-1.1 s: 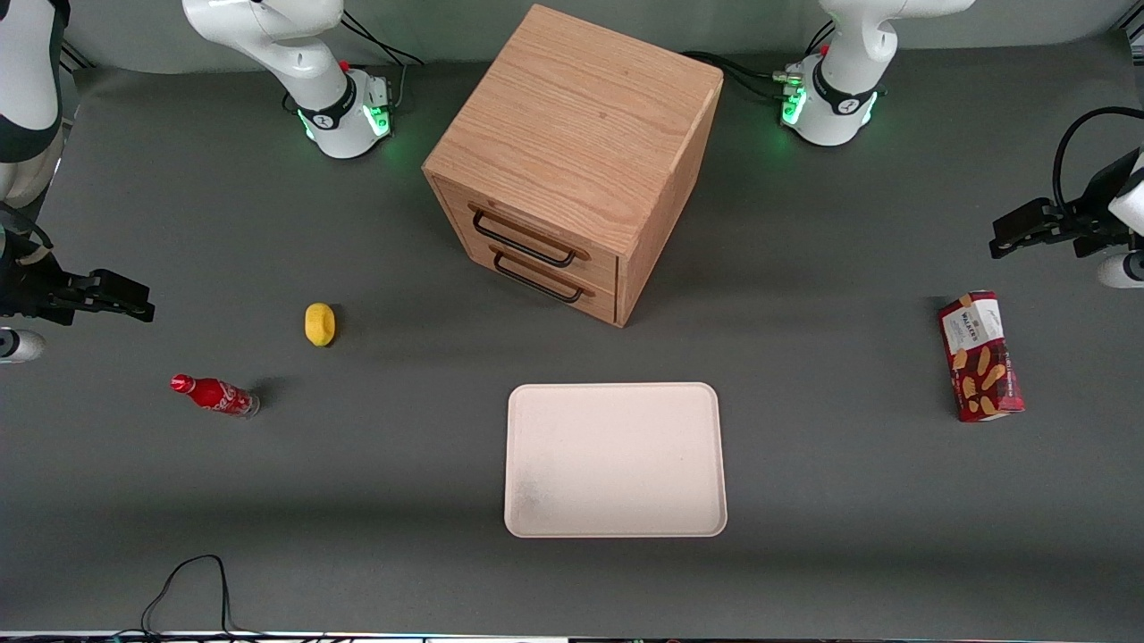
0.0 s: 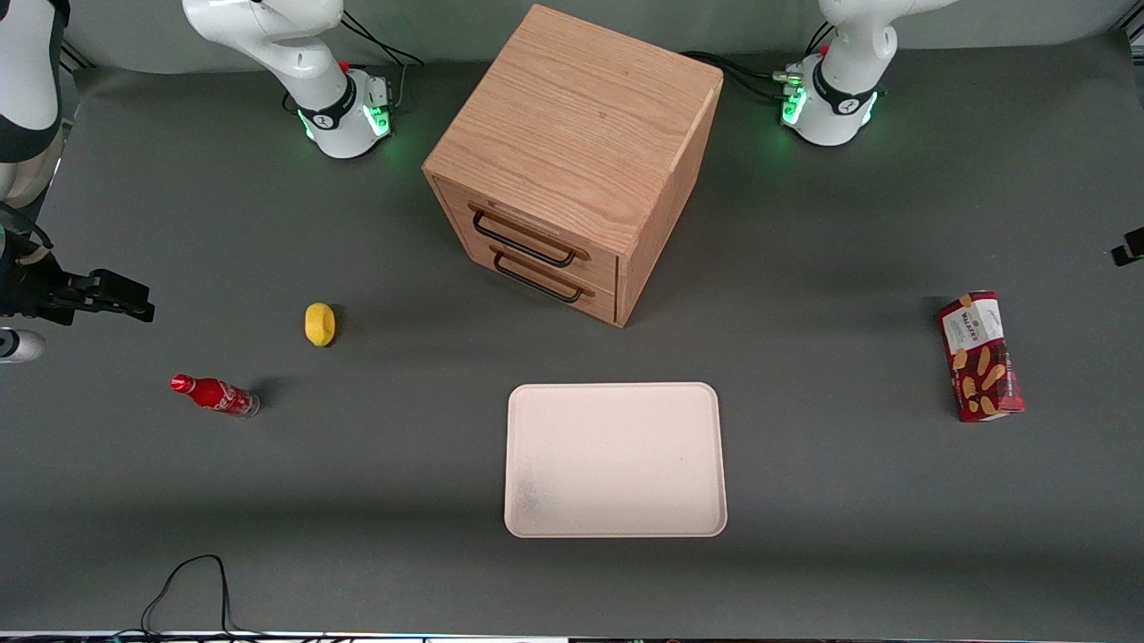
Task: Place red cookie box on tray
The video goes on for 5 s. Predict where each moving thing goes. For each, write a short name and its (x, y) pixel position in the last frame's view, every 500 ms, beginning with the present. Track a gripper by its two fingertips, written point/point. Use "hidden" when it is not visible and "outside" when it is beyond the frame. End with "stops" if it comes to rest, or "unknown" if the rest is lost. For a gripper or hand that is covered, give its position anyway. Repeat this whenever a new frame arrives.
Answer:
red cookie box: (981, 357) (981, 357) (981, 357) (981, 357) (1004, 348) (1034, 337) (1093, 306) (1122, 271) (972, 333) (797, 378) (745, 407)
gripper: (1117, 258)/outside (1097, 284)/outside (1009, 338)/(1065, 332) (966, 352)/(1016, 347) (975, 350)/(999, 348) (997, 346)/(999, 346) (1111, 292)/(1113, 292) outside (962, 331)/(964, 331) (794, 374)/(796, 374) (744, 391)/(746, 391)

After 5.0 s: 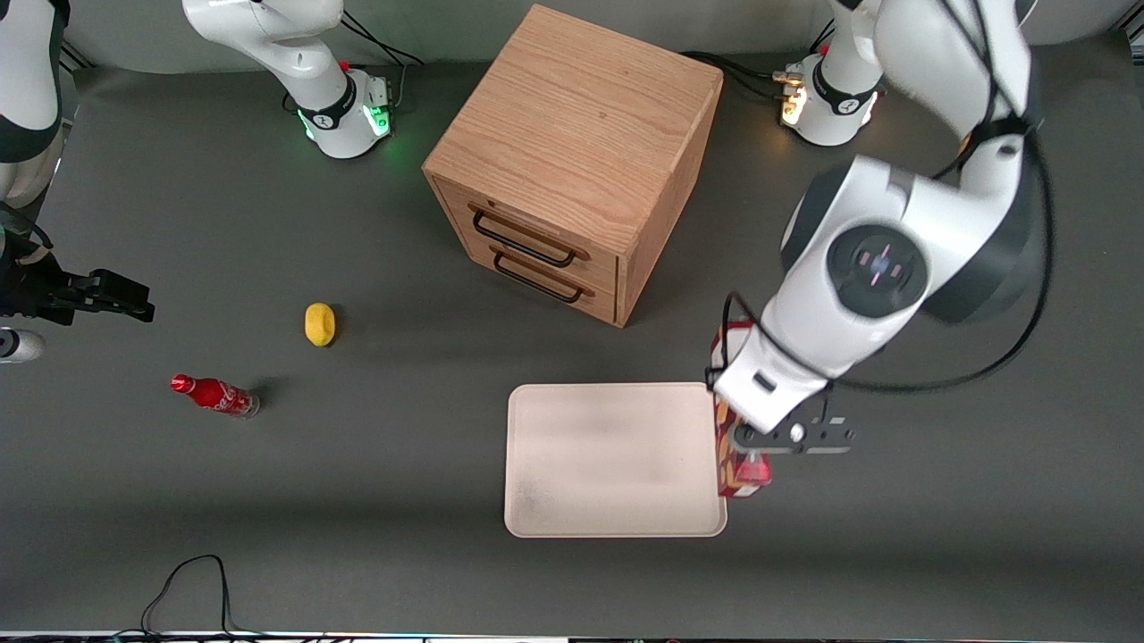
red cookie box: (742, 409) (711, 447) (704, 455) stops
gripper: (742, 397)/(744, 397) (713, 440)/(714, 440) (704, 451)/(706, 451) (698, 451)/(715, 450) (702, 426)/(759, 416) (751, 326)/(826, 317) (821, 304)/(897, 294) (909, 313)/(986, 306) (1004, 301)/(1084, 298) (1010, 294)/(1091, 290) (992, 283)/(1073, 282)

